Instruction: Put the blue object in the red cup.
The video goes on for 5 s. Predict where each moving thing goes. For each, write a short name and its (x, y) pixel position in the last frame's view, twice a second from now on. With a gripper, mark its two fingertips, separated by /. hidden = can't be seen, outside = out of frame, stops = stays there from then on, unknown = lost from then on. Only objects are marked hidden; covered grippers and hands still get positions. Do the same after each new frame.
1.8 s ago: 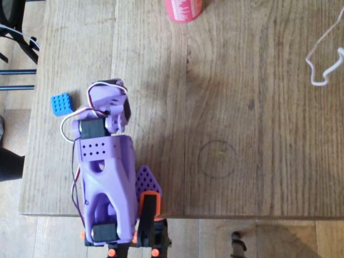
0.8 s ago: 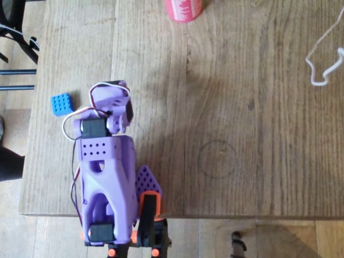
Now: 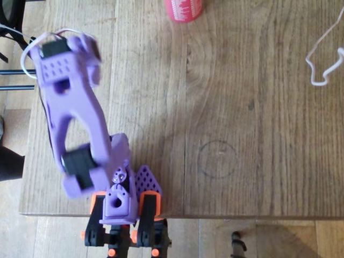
blue toy brick: hidden hidden hidden hidden hidden (62, 104) (62, 104) (62, 97) (63, 64) (64, 30) (65, 9)
purple gripper: (86, 66)/(91, 64) (51, 90)/(62, 81) (49, 94)/(68, 81) (48, 99)/(66, 85) (48, 103)/(65, 90) (48, 107)/(64, 94) (50, 109)/(63, 96) (52, 104)/(64, 91) (53, 68)/(67, 58) (54, 32)/(70, 25) (54, 10)/(73, 5)

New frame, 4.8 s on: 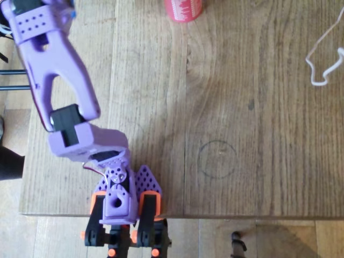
purple gripper: (54, 10)/(73, 5) outside outside outside outside outside outside outside outside (114, 58)/(121, 57) (126, 101)/(131, 101)

